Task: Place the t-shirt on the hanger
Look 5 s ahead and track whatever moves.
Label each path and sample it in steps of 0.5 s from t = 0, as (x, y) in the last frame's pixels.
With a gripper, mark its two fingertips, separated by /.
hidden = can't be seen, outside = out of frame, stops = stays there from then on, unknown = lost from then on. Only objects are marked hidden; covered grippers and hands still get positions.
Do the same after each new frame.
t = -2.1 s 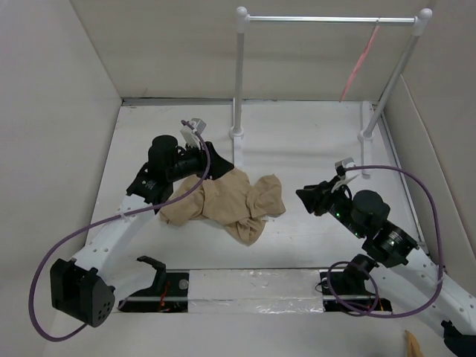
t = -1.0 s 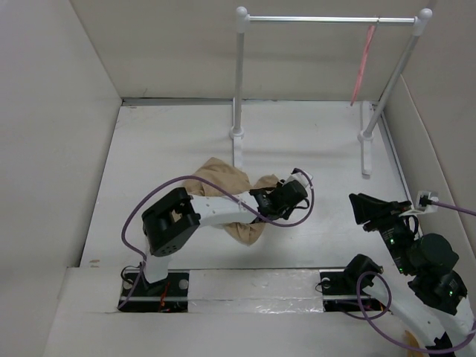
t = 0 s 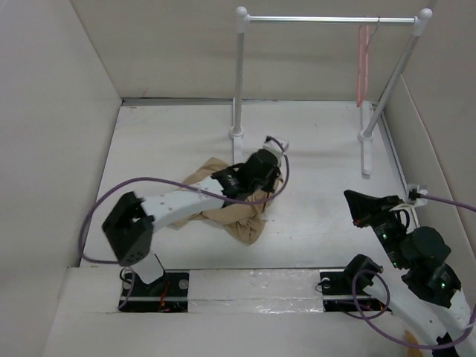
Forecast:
tan t-shirt: (225, 200) (221, 196) (214, 193) (211, 190) (214, 181) (230, 196) (242, 228) (245, 232) (249, 234) (245, 218) (238, 194)
robot's left gripper: (274, 178)/(274, 178) (215, 134)/(215, 134) (201, 137)/(201, 137) (182, 156)/(182, 156) (208, 125)/(208, 125) (172, 53)/(172, 53) (193, 163)/(193, 163) (174, 158)/(174, 158) (185, 162)/(185, 162) (182, 161)/(182, 161) (198, 128)/(198, 128)
robot's right gripper: (344, 188)/(344, 188) (269, 202)/(280, 199) (253, 215)/(262, 210) (247, 220)/(257, 216) (253, 181)/(253, 181) (311, 133)/(311, 133) (263, 256)/(264, 256) (258, 223)/(258, 223) (224, 216)/(232, 205) (222, 204)/(222, 204) (244, 146)/(245, 146)

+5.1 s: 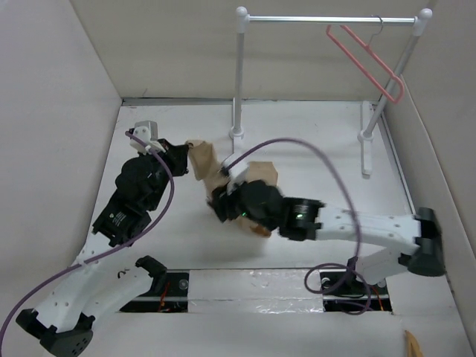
tan t-shirt: (237, 187) (232, 196) (228, 205) (227, 205) (226, 205) (230, 203) (235, 200) (244, 202) (242, 203) (242, 204) (246, 202)
robot's left gripper: (187, 144)/(187, 144) (180, 150)/(180, 150) (185, 149)/(185, 149) (180, 148)/(180, 148) (179, 149)/(179, 149) (182, 144)/(182, 144) (196, 124)/(205, 123) (238, 170)/(238, 170) (254, 185)/(259, 187) (259, 178)/(259, 178) (247, 172)/(247, 172)
robot's right gripper: (208, 200)/(220, 190) (230, 210)/(230, 210) (213, 220)/(214, 220) (201, 210)/(207, 204) (198, 216)/(200, 214) (217, 212)/(217, 212) (250, 188)/(250, 188) (269, 160)/(269, 160) (266, 160)/(266, 160) (267, 159)/(267, 159) (269, 162)/(271, 162)

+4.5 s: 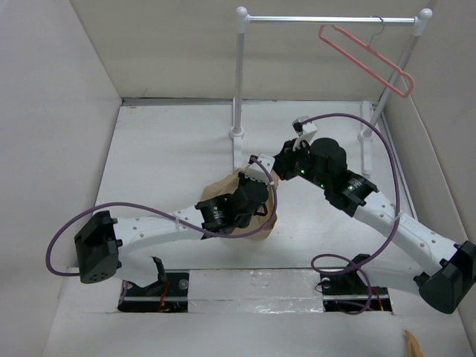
tan t-shirt: (242, 204) (246, 202) (249, 201) (252, 201) (254, 202) (254, 202) (253, 202) (252, 200) (249, 197) (246, 192) (245, 187)
pink hanger: (367, 58) (367, 58) (367, 58) (367, 58) (367, 59) (367, 59) (368, 57) (369, 58) (336, 109) (313, 168) (307, 196)
robot's left gripper: (259, 178)/(259, 178) (247, 172)/(247, 172) (249, 177)/(249, 177) (254, 186)/(254, 186) (253, 187)/(253, 187) (250, 183)/(250, 183) (249, 182)/(249, 182) (248, 179)/(248, 179) (254, 170)/(254, 170) (246, 144)/(246, 144) (251, 134)/(251, 134)
robot's right gripper: (267, 159)/(267, 159) (269, 162)/(271, 162) (310, 101)/(310, 101) (375, 40)/(386, 41) (376, 54)/(398, 53) (373, 58)/(391, 58) (374, 62)/(375, 62) (375, 58)/(376, 58) (334, 119)/(335, 119) (333, 182)/(334, 182) (321, 210)/(321, 209)

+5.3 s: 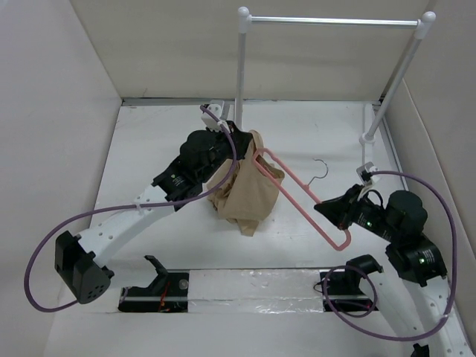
tan t-shirt: (245, 186) (243, 183) (241, 180) (240, 172) (242, 160) stops
pink hanger: (302, 196) (285, 184) (269, 172) (256, 156) (258, 147) (253, 148) (258, 147) (258, 150) (255, 150) (250, 149) (244, 147)
robot's left gripper: (250, 134)/(250, 134) (258, 139)/(258, 139) (263, 144)/(263, 144) (250, 150)/(250, 150) (252, 159)/(252, 159) (252, 162)/(256, 164) (243, 139)/(249, 141) (246, 121)/(256, 119) (247, 123)/(258, 120) (254, 124)/(255, 124) (250, 126)/(251, 126)
robot's right gripper: (314, 203)/(315, 203) (302, 193)/(303, 193) (275, 182)/(276, 182) (267, 158)/(268, 158) (264, 151)/(264, 151) (261, 154)/(262, 153) (268, 153)/(269, 153) (268, 157)/(268, 157) (265, 157)/(266, 157) (256, 160)/(257, 160) (252, 165)/(265, 158)

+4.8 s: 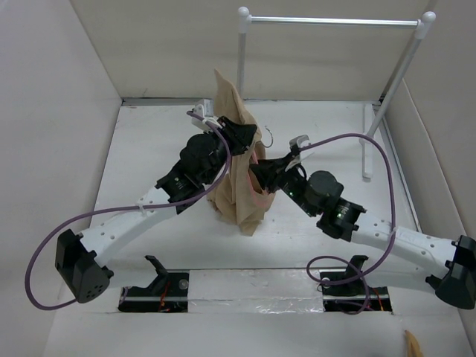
tan t-shirt: (239, 160) (239, 162) (239, 163) (239, 162) (239, 160) (241, 165) (241, 171) (239, 172) (241, 176) stops
pink hanger: (247, 148) (237, 146) (237, 147) (238, 147) (240, 140) (243, 143) (242, 147) (238, 148) (242, 152) (243, 155) (247, 156)
robot's left gripper: (251, 125)/(252, 125) (241, 122)/(242, 122) (241, 123)/(242, 123) (242, 123)/(243, 123) (241, 112)/(242, 112) (244, 117)/(244, 116) (250, 132)/(251, 132) (247, 135)/(247, 135) (249, 139)/(250, 139) (250, 143)/(250, 143) (257, 148)/(257, 148)
robot's right gripper: (251, 162)/(258, 159) (272, 179)/(272, 179) (260, 201)/(269, 192) (253, 197)/(254, 196) (253, 211)/(253, 211) (261, 206)/(261, 206) (240, 178)/(240, 178) (260, 186)/(273, 178) (261, 184)/(268, 181) (275, 187)/(275, 187) (258, 172)/(263, 169)

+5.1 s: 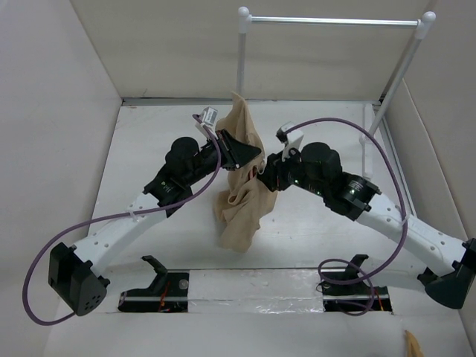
tan t-shirt: (245, 177) (244, 177) (244, 176) (244, 176) (244, 176) (253, 179) (261, 182) (267, 183) (272, 184) (271, 181) (269, 179)
pink hanger: (248, 156) (247, 154) (247, 152) (247, 152) (248, 152) (258, 154) (268, 156) (275, 156) (282, 156) (278, 157) (272, 157)
robot's left gripper: (258, 149)/(259, 149) (257, 145)/(258, 145) (254, 142)/(255, 142) (256, 144)/(257, 143) (255, 143)/(256, 143) (241, 133)/(251, 131) (237, 128)/(244, 128) (225, 122)/(241, 119) (238, 127)/(248, 128) (250, 128)/(250, 128) (224, 92)/(224, 92)
robot's right gripper: (257, 172)/(266, 166) (267, 182)/(267, 182) (256, 208)/(266, 201) (250, 204)/(261, 197) (256, 192)/(257, 192) (272, 189)/(273, 188) (280, 190)/(282, 190) (287, 193)/(288, 192) (295, 192)/(296, 191) (297, 191)/(298, 190) (296, 195)/(298, 195)

